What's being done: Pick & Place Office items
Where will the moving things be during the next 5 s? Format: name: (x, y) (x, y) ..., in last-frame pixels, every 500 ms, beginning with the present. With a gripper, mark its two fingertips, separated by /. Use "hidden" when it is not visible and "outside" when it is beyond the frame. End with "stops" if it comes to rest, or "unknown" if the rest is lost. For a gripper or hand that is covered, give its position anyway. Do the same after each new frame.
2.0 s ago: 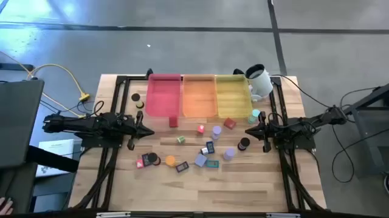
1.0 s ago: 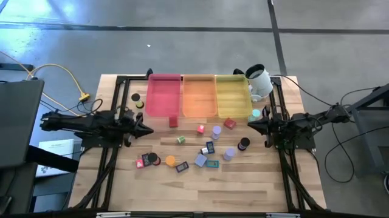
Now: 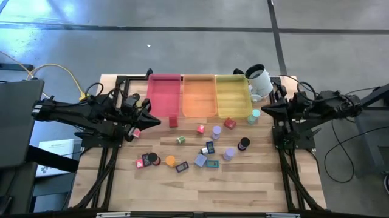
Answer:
robot's right gripper: (259, 109)/(259, 109) (257, 108)/(258, 101) (264, 109)/(273, 103) (254, 114)/(264, 108) (248, 111)/(258, 105) (253, 115)/(262, 108) (254, 118)/(262, 112) (253, 118)/(260, 111) (252, 120)/(260, 113) stops

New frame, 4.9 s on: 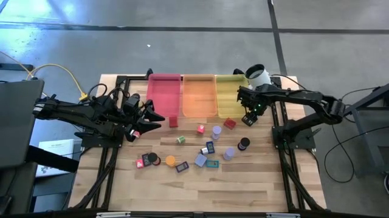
robot's left gripper: (166, 120)/(162, 126) (166, 120)/(162, 126) (167, 116)/(163, 122) (167, 116)/(163, 122) (166, 118)/(163, 124) (167, 119)/(164, 125) (167, 119)/(165, 125) (168, 119)/(165, 125) (168, 118)/(165, 124) (168, 111)/(166, 118) (171, 105)/(170, 113)
robot's right gripper: (252, 119)/(257, 114) (261, 122)/(265, 117) (259, 114)/(264, 108) (244, 101)/(248, 95) (231, 88)/(235, 83) (224, 88)/(228, 83) (222, 86)/(227, 82) (220, 87)/(226, 82) (222, 77)/(230, 70) (235, 87)/(242, 80) (255, 101)/(262, 95)

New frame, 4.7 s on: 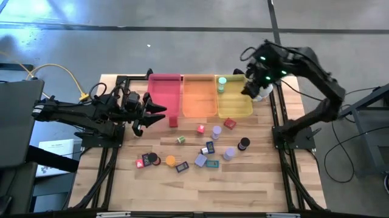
robot's left gripper: (168, 109)/(166, 115) (174, 107)/(171, 116) (178, 130)/(173, 142) (171, 129)/(165, 140) (168, 127)/(162, 139) (169, 131)/(163, 142) (169, 131)/(163, 142) (169, 131)/(163, 142) (168, 134)/(161, 145) stops
robot's right gripper: (243, 94)/(250, 88) (260, 103)/(266, 96) (258, 126)/(264, 118) (249, 121)/(259, 114) (237, 128)/(247, 122) (232, 131)/(240, 124) (231, 133)/(237, 125) (229, 129)/(236, 121) stops

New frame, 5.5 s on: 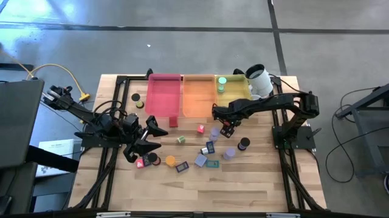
dark red rectangular stamp: (230, 124) (230, 124) (230, 124) (230, 124) (229, 124) (229, 123) (229, 123) (222, 122) (215, 121) (211, 122) (210, 122)
robot's left gripper: (168, 135)/(161, 146) (168, 135)/(160, 146) (168, 135)/(160, 146) (168, 135)/(160, 146) (168, 135)/(160, 146) (168, 137)/(160, 148) (167, 138)/(159, 149) (168, 135)/(161, 146) (170, 128)/(166, 143) (182, 128)/(179, 138) (184, 128)/(181, 137)
robot's right gripper: (230, 128)/(236, 120) (229, 126)/(235, 118) (231, 128)/(236, 119) (230, 128)/(235, 120) (232, 127)/(235, 121) (232, 127)/(235, 122) (233, 129)/(237, 123) (230, 125)/(235, 120) (214, 129)/(217, 123) (210, 130)/(211, 123) (210, 130)/(211, 123)

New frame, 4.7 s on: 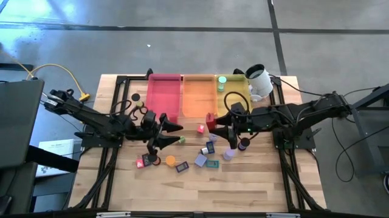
dark red rectangular stamp: (210, 122) (210, 122) (204, 120) (199, 119) (195, 119) (192, 120) (189, 121) (188, 122) (188, 123) (186, 124) (177, 117)
robot's left gripper: (183, 128)/(180, 138) (184, 128)/(180, 138) (184, 122)/(180, 133) (184, 117)/(179, 125) (185, 115)/(181, 123) (187, 117)/(183, 125) (189, 119)/(186, 126) (191, 116)/(188, 124) (192, 118)/(190, 124) (192, 121)/(190, 126) (181, 113)/(182, 118)
robot's right gripper: (210, 130)/(211, 123) (210, 130)/(211, 123) (205, 128)/(207, 122) (196, 131)/(196, 125) (191, 132)/(191, 126) (187, 130)/(187, 125) (187, 128)/(188, 123) (187, 130)/(188, 125) (188, 130)/(189, 125) (189, 136)/(190, 129) (207, 136)/(209, 128)

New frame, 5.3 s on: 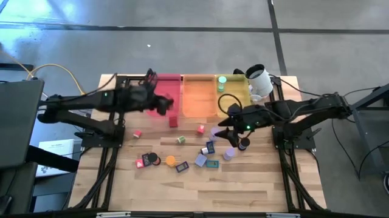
dark red rectangular stamp: (166, 102) (154, 89) (156, 91) (158, 91) (159, 93) stops
robot's left gripper: (168, 96)/(173, 99) (154, 85)/(160, 86) (155, 89)/(162, 89) (155, 90)/(162, 89) (155, 89)/(165, 89) (162, 83)/(170, 83) (162, 105)/(163, 113) (163, 136)/(163, 149) (157, 161)/(156, 174) (150, 150)/(150, 165) (151, 150)/(149, 165)
robot's right gripper: (215, 135)/(218, 126) (216, 131)/(220, 122) (217, 122)/(222, 114) (217, 121)/(222, 112) (217, 120)/(222, 112) (217, 120)/(222, 112) (217, 122)/(222, 114) (217, 127)/(222, 118) (217, 132)/(221, 123) (214, 130)/(219, 121) (209, 136)/(214, 128)

